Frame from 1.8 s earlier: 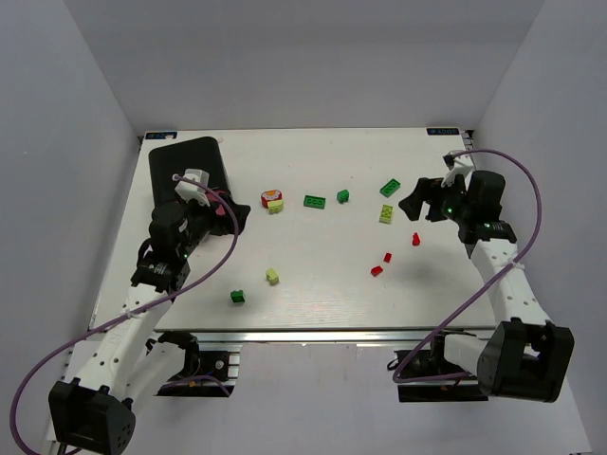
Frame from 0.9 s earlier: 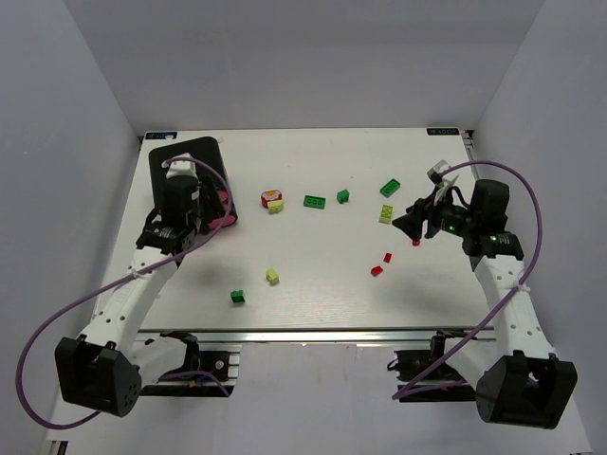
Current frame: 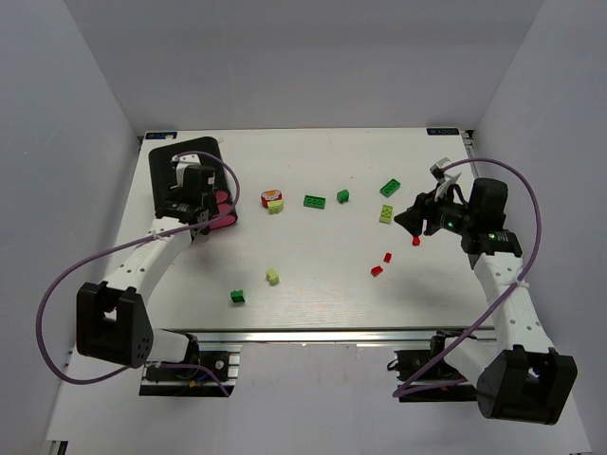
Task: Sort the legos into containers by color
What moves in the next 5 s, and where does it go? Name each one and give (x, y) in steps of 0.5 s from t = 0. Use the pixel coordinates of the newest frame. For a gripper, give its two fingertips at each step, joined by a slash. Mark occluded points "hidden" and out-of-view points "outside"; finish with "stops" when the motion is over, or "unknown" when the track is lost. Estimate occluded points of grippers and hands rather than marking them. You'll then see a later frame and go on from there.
pink drawer with black knob: (191, 178) (191, 180) (193, 192) (195, 203) (196, 209) (197, 215) stops
robot's left gripper: (187, 210)/(204, 205) (190, 211)/(201, 208) (195, 236)/(206, 232) (194, 239)/(221, 230) (224, 249)/(229, 248) (226, 284)/(248, 277) (227, 294)/(251, 283) (227, 300)/(251, 290) (231, 298)/(248, 293) (247, 291)/(259, 289) (262, 254)/(274, 256)

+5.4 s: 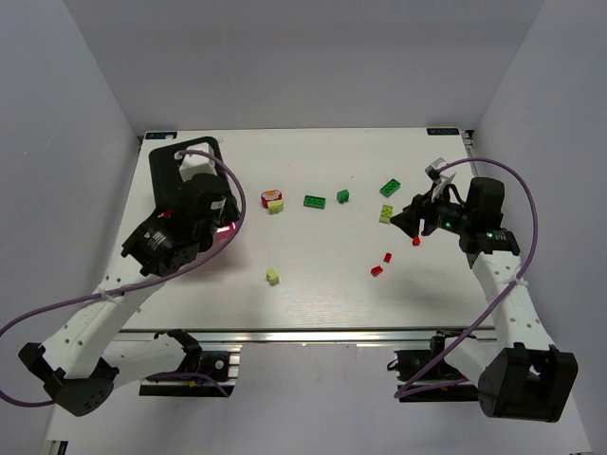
long green lego brick: (390, 188) (390, 188) (390, 188) (390, 188) (390, 188) (390, 188) (390, 188) (368, 184) (301, 177) (225, 206) (219, 229)
robot's left gripper: (220, 202)/(234, 199) (193, 201)/(206, 196) (186, 211)/(206, 204) (200, 201)/(200, 201) (211, 220)/(240, 222) (201, 214)/(231, 217) (199, 214)/(230, 217) (196, 215)/(227, 217) (181, 215)/(214, 217) (160, 220)/(194, 216) (158, 221)/(192, 216)
robot's right gripper: (391, 218)/(402, 209) (391, 218)/(402, 209) (390, 218)/(402, 209) (389, 219)/(403, 208) (378, 177)/(401, 172) (380, 187)/(404, 194) (383, 188)/(400, 194) (385, 188)/(393, 190) (306, 185)/(310, 178) (230, 211)/(230, 202) (215, 222)/(218, 202)

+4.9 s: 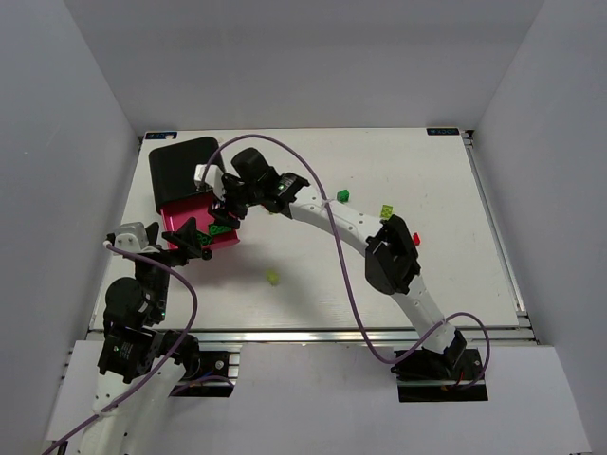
long green lego brick: hidden (315, 202) (315, 202) (315, 202) (315, 202) (315, 202) (307, 201) (251, 200) (211, 225) (214, 229) (215, 231)
robot's left gripper: (158, 221)/(192, 216) (220, 212)/(220, 212) (284, 192)/(305, 184) (275, 182)/(301, 180) (224, 226)/(253, 233) (220, 238)/(248, 245) (210, 238)/(238, 245) (190, 240)/(219, 246) (184, 241)/(213, 246) (184, 241)/(213, 246) (193, 242)/(210, 245)
robot's right gripper: (215, 222)/(219, 202) (269, 185)/(269, 185) (355, 196)/(371, 192) (331, 196)/(336, 174) (302, 204)/(310, 183) (308, 208)/(315, 192) (310, 210)/(313, 203) (241, 205)/(241, 195) (205, 228)/(207, 211) (222, 203)/(223, 198) (320, 171)/(342, 159)

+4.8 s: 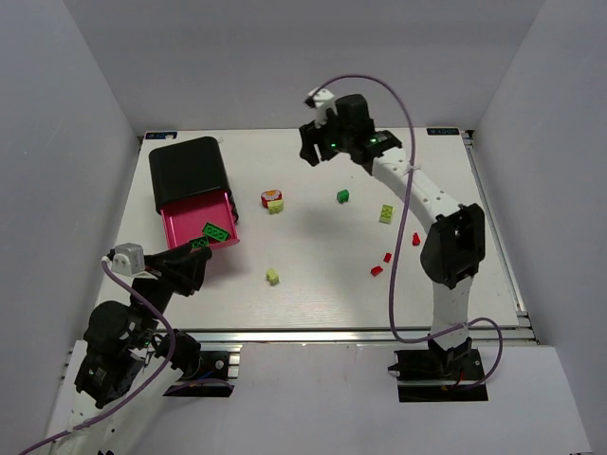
pink drawer with black knob: (198, 219) (198, 219) (198, 219) (198, 219) (198, 219) (198, 219) (198, 219) (198, 219) (196, 216) (194, 214) (190, 200)
small green lego brick: (342, 196) (342, 196) (343, 196) (345, 196) hidden hidden (222, 223) (222, 223) hidden hidden hidden
robot's left gripper: (191, 242)/(207, 245) (189, 241)/(214, 246) (189, 241)/(214, 246) (189, 241)/(214, 246) (192, 242)/(209, 245) (187, 242)/(203, 243) (193, 241)/(208, 241) (232, 263)/(232, 263) (220, 259)/(227, 255) (214, 241)/(229, 233) (203, 224)/(223, 215)
robot's right gripper: (299, 156)/(314, 145) (328, 189)/(348, 179) (338, 192)/(353, 184) (340, 199)/(348, 195) (276, 195)/(280, 187) (205, 207)/(210, 197) (203, 213)/(212, 197) (296, 171)/(296, 171) (351, 203)/(351, 203) (359, 209)/(359, 209) (363, 206)/(363, 206)

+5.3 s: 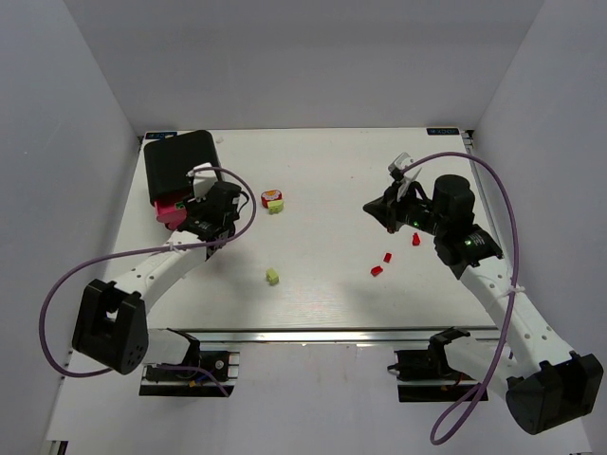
pink drawer with black knob: (188, 193) (186, 186) (185, 178) (184, 173) (184, 173) (182, 173) stops
robot's left gripper: (200, 215)/(221, 207) (198, 201)/(219, 193) (194, 194)/(215, 188) (206, 187)/(206, 187) (204, 213)/(204, 213) (195, 209)/(197, 208) (189, 209)/(200, 203) (185, 235)/(201, 224) (190, 240)/(198, 228) (179, 229)/(185, 216) (182, 223)/(186, 212)

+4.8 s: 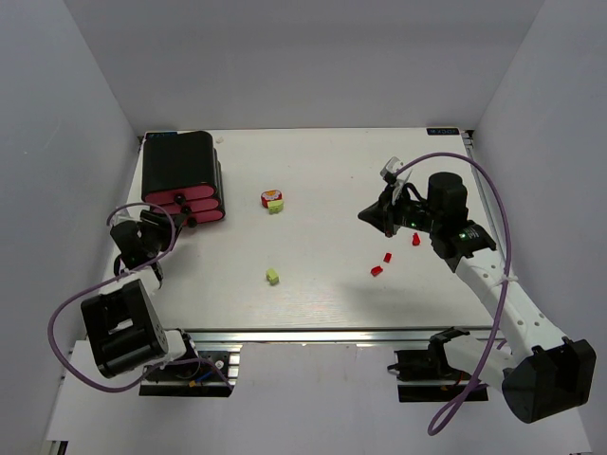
pink drawer with black knob: (184, 184) (184, 184) (184, 184) (184, 184) (189, 201) (190, 207) stops
robot's left gripper: (180, 226)/(184, 214) (183, 221)/(187, 210) (184, 215)/(186, 206) (185, 212)/(187, 205) (191, 229)/(193, 222) (193, 240)/(199, 224) (198, 245)/(199, 244) (220, 242)/(229, 234) (256, 271)/(278, 265) (266, 273)/(286, 273) (268, 263)/(275, 263)
robot's right gripper: (358, 214)/(358, 214) (357, 215)/(357, 215) (357, 216)/(357, 216) (357, 216)/(357, 216) (356, 217)/(356, 217) (356, 219)/(356, 219) (354, 225)/(355, 225) (354, 227)/(364, 215) (356, 226)/(375, 211) stops

